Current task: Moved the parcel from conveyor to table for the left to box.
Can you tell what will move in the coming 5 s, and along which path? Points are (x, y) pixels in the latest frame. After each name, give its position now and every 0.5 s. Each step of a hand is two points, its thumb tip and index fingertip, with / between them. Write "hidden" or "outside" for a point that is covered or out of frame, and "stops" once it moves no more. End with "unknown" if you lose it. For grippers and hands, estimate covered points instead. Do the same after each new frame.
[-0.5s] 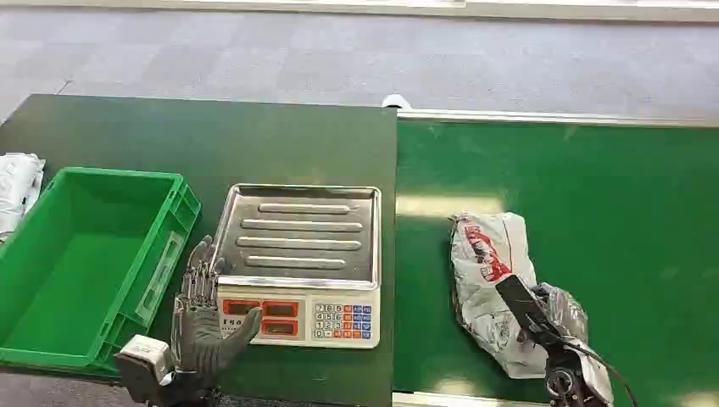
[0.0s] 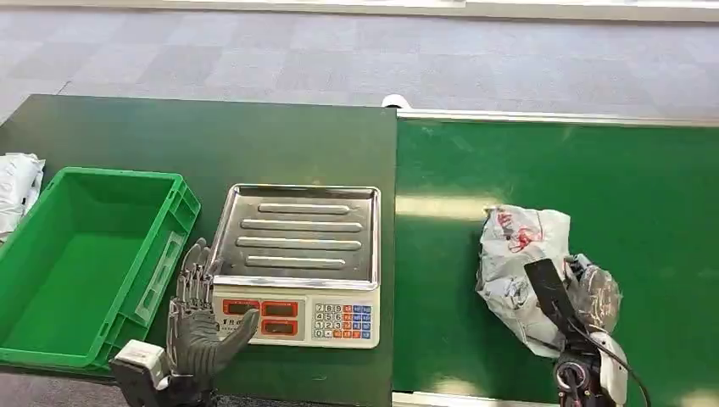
white plastic parcel with red print: (527, 278) (453, 262) (378, 247) (335, 237) (338, 236) stops
left robot hand: (255, 311)/(203, 239) (266, 289)/(215, 215) (277, 267)/(226, 191) (280, 255)/(228, 179) (273, 258)/(218, 185) (269, 260)/(214, 189) (258, 272)/(203, 200) (261, 275)/(208, 199) (292, 251)/(247, 170) (302, 246)/(271, 171) (316, 251)/(314, 188)
right robot hand: (539, 281)/(565, 260) (468, 262)/(488, 239) (397, 242)/(410, 217) (359, 224)/(378, 189) (374, 206)/(414, 150) (395, 191)/(458, 121) (441, 232)/(516, 163) (460, 281)/(535, 216) (429, 277)/(493, 203) (417, 265)/(475, 193) (411, 260)/(467, 187)

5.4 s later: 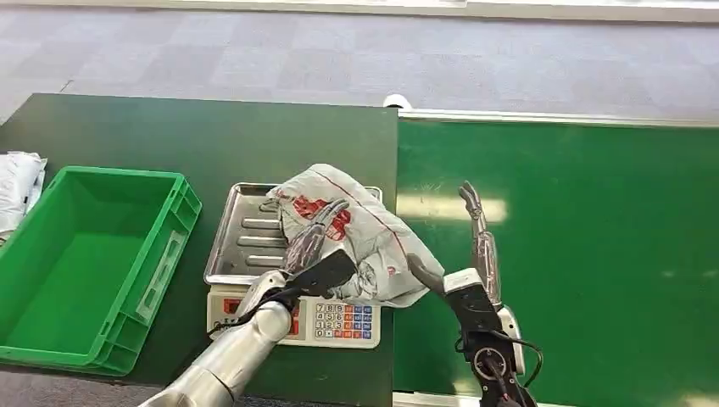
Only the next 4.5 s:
white plastic parcel with red print: (349, 237) (362, 236) (365, 241) (300, 182) (218, 168) (137, 154) (90, 159) (95, 193) (100, 227) (103, 247)
left robot hand: (340, 254)/(346, 202) (353, 246)/(351, 226) (349, 241)/(339, 226) (285, 186)/(254, 172) (204, 168)/(168, 159) (123, 151)/(82, 147) (77, 147)/(29, 139) (85, 164)/(26, 139) (92, 180)/(23, 139) (97, 190)/(21, 138)
right robot hand: (410, 256)/(466, 182) (409, 257)/(466, 184) (408, 257)/(464, 184) (417, 270)/(473, 202) (418, 274)/(474, 207) (419, 278)/(475, 211) (421, 283)/(477, 216) (424, 289)/(481, 223) (427, 295)/(485, 230) (429, 298)/(488, 234)

